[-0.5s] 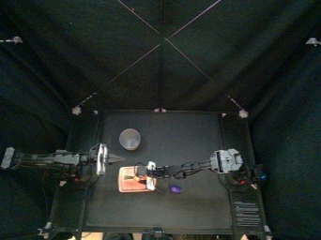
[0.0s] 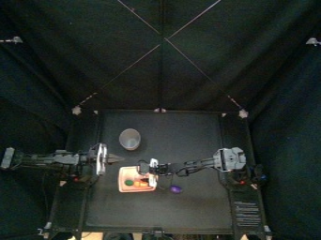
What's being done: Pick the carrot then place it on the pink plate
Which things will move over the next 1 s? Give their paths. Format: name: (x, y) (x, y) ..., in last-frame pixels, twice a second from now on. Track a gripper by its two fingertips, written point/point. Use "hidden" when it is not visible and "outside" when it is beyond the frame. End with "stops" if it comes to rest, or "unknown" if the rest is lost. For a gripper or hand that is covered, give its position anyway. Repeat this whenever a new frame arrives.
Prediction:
robot's right gripper: (141, 183)/(141, 172) (157, 168)/(157, 156) (185, 170)/(184, 157)

